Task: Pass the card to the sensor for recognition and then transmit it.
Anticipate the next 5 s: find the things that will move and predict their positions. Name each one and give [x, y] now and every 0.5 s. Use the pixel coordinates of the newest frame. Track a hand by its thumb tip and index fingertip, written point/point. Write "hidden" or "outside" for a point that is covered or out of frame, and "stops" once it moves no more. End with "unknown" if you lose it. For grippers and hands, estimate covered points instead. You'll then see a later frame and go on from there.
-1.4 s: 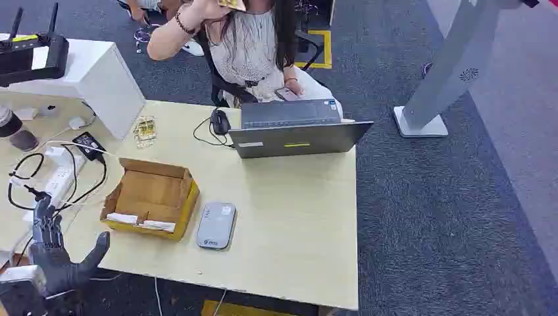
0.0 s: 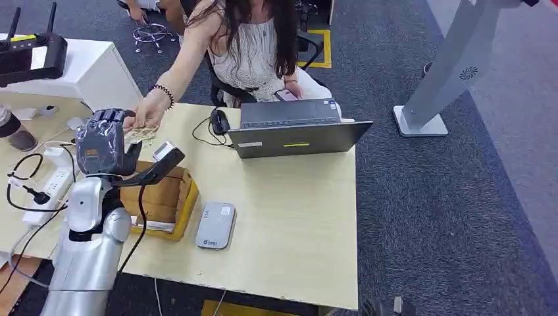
yellow printed card: [139, 134] [142, 124] [158, 133] [193, 171] [215, 201] [215, 210] [201, 163] [161, 95] [169, 82] [175, 116] [178, 130]
left robot hand: [138, 142]/[131, 114] [138, 133]/[134, 113] [153, 141]/[152, 126] [190, 176]/[192, 162] [213, 205]/[217, 191] [210, 214]/[215, 199] [198, 169]/[201, 153] [155, 107]/[152, 86] [162, 121]/[152, 80] [187, 188]/[182, 139] [168, 226]/[154, 174]
human hand on the left: [137, 127]/[129, 129] [186, 77]/[187, 75] [207, 57]/[209, 53] [185, 84]/[178, 82] [172, 100]/[159, 98] [171, 99]/[159, 97] [168, 98]/[159, 99] [162, 92]/[163, 105] [162, 81]/[161, 91] [177, 110]/[168, 112] [182, 122]/[170, 120]
human hand on the right: [295, 95]/[301, 96] [294, 95]/[301, 95] [294, 93]/[301, 93] [293, 90]/[300, 89] [293, 88]/[300, 87] [294, 89]/[301, 87] [294, 89]/[301, 88] [294, 90]/[300, 89] [292, 90]/[298, 89] [286, 88]/[295, 89] [285, 87]/[294, 90]

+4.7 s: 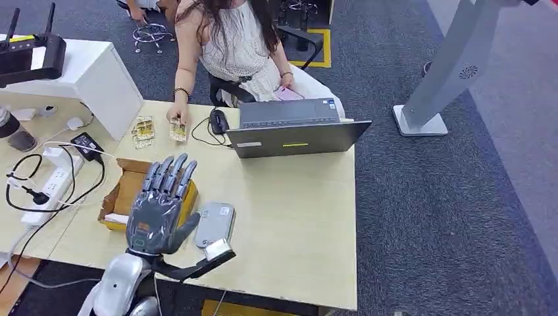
yellow printed card: hidden [144, 217] [144, 217] [144, 217] [144, 217] [144, 217] [146, 220] [148, 224] [147, 221] [142, 200] [131, 160]
left robot hand: [197, 215]/[194, 162] [149, 234]/[127, 182] [126, 244]/[100, 195] [134, 241]/[112, 190] [146, 239]/[127, 190] [151, 239]/[134, 191] [148, 234]/[138, 203] [144, 229]/[141, 216] [142, 225]/[139, 212] [136, 204]/[132, 189] [126, 165]/[120, 148]
human hand on the left: [182, 122]/[171, 120] [182, 121]/[170, 120] [182, 121]/[170, 120] [181, 121]/[170, 120] [181, 121]/[170, 120] [181, 122]/[169, 120] [179, 123]/[168, 121] [177, 121]/[167, 122] [168, 122]/[160, 126] [152, 126]/[144, 132] [143, 126]/[135, 132]

